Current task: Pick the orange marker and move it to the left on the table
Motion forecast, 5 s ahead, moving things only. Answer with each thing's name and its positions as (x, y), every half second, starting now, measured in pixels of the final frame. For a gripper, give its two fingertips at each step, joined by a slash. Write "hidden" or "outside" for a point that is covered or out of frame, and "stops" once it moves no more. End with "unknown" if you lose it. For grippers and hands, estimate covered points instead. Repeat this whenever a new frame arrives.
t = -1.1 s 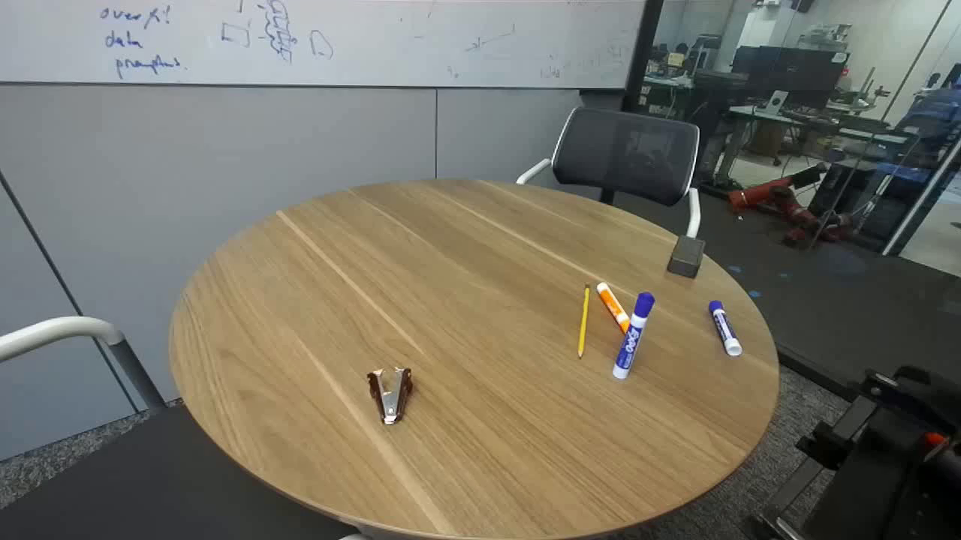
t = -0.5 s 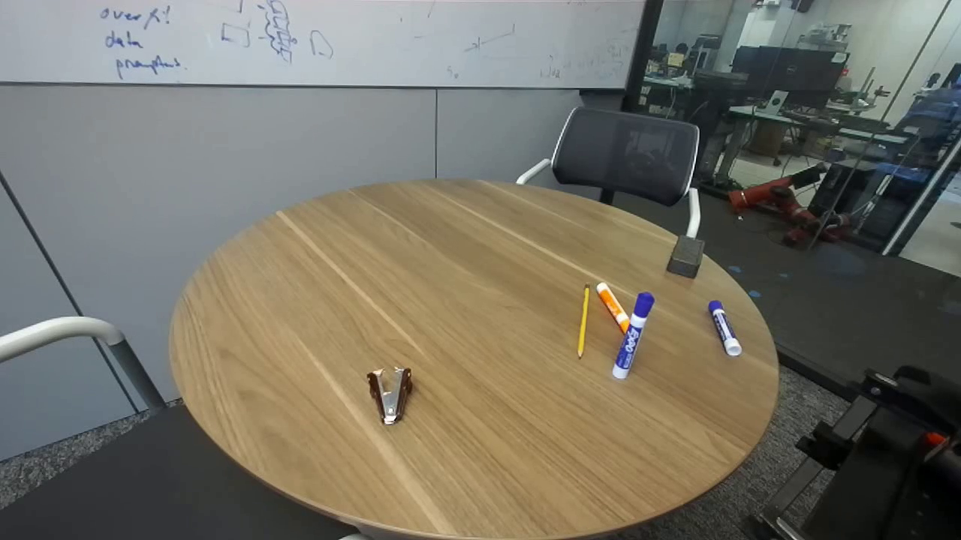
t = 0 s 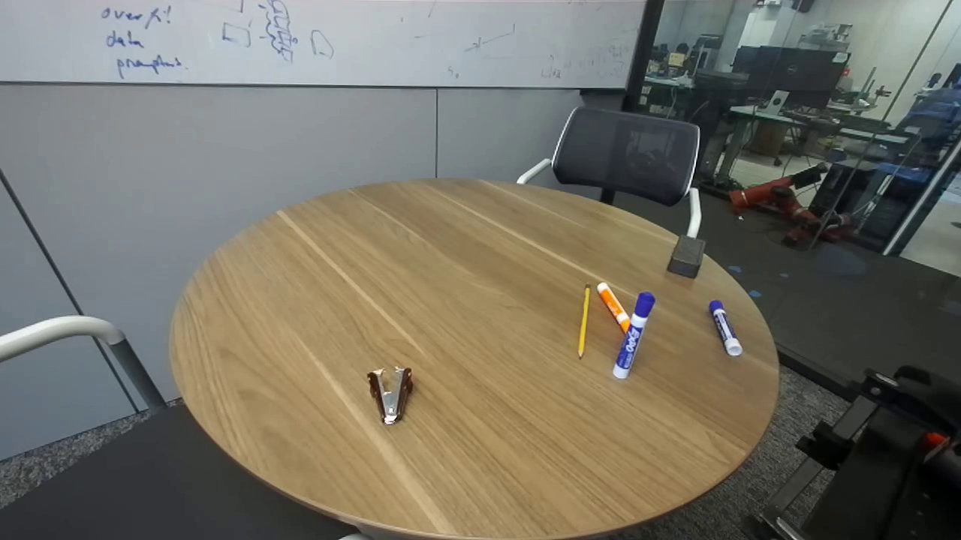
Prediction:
orange marker: (616, 310) (616, 310) (616, 310) (616, 310) (616, 310) (616, 310) (621, 310) (634, 290) (646, 256) (640, 301) (562, 370)
gripper: outside (762, 72)/(693, 79) (697, 199)/(642, 212) (689, 247)/(637, 262) (683, 287)/(632, 303) (665, 304)/(614, 316) (647, 316)/(617, 322) (636, 312)/(623, 315) (663, 237)/(650, 240) (655, 293)/(642, 304) (576, 404)/(562, 422)

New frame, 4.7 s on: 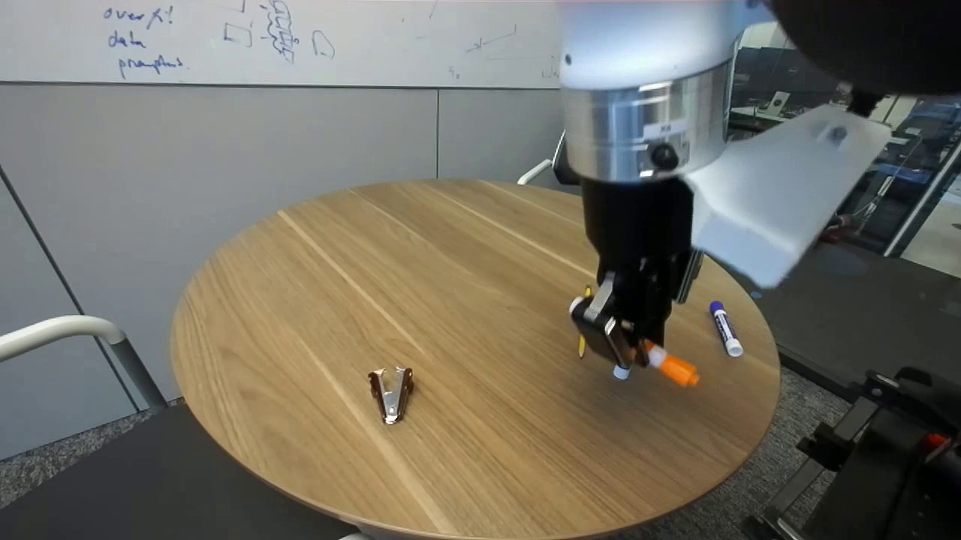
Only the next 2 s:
orange marker: (632, 343) (526, 383) (517, 389) (514, 393) (512, 396)
gripper: (648, 346)/(634, 361) (539, 384)/(526, 401) (520, 387)/(509, 402) (528, 379)/(509, 404) (542, 340)/(501, 394)

